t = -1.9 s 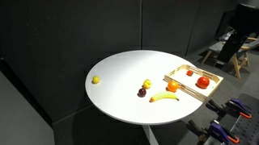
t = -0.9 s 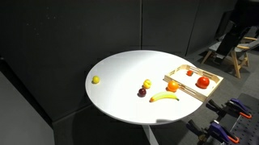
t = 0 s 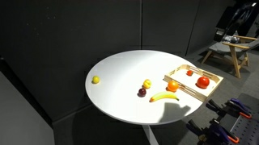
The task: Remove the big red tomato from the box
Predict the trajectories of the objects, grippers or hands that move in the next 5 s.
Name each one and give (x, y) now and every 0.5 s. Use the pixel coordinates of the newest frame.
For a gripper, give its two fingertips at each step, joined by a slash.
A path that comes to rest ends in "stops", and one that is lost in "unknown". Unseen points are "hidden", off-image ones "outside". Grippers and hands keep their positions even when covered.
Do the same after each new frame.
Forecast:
gripper: (230, 36)/(218, 42) (228, 35)/(217, 38) (222, 39)/(211, 42) (215, 43)/(204, 46) (217, 48)/(206, 51) (217, 49)/(206, 52) (217, 49)/(206, 52) (220, 49)/(209, 51) (225, 49)/(215, 51) (221, 52)/(212, 55) (218, 60)/(209, 63)

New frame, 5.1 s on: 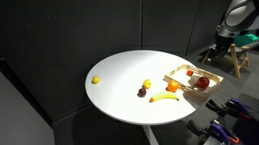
gripper: (218, 61)/(209, 64) (216, 67)/(207, 71) (211, 71)/(203, 75) (209, 73)/(201, 77) (209, 73)/(202, 77) (209, 74)/(202, 78) (208, 74)/(200, 79) (207, 76)/(199, 81) (207, 78)/(199, 82) stops

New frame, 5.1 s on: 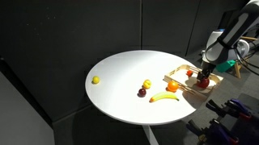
big red tomato: (203, 82) (204, 81) (205, 78) (206, 75) (205, 75) (203, 75) (202, 76) (196, 77) (194, 78) stops
gripper: (206, 79)/(199, 83) (207, 79)/(200, 83) (207, 77)/(201, 81) (208, 73)/(202, 77) (209, 68)/(203, 72) (208, 67)/(203, 71) (203, 72)/(199, 77) (197, 75)/(194, 80) (194, 74)/(190, 80) stops

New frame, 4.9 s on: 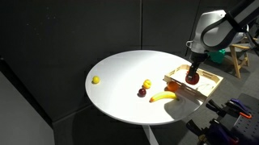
big red tomato: (192, 78) (191, 77) (187, 76) (180, 77) (174, 78) (169, 80) (168, 81) (167, 82) (160, 80) (153, 70) (140, 64)
gripper: (193, 75)/(190, 80) (192, 74)/(189, 79) (187, 72)/(184, 78) (182, 72)/(178, 79) (177, 75)/(173, 81) (171, 75)/(164, 80) (170, 76)/(163, 81) (170, 78)/(163, 83) (171, 77)/(162, 83) (171, 75)/(163, 81) (178, 71)/(170, 77)

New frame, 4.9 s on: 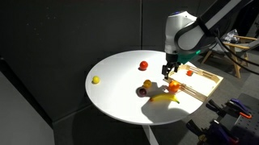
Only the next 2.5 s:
big red tomato: (144, 65) (131, 62) (118, 62) (109, 61) (105, 63) (106, 62)
gripper: (176, 72)/(167, 78) (185, 69)/(176, 76) (189, 69)/(182, 75) (191, 67)/(184, 73) stops

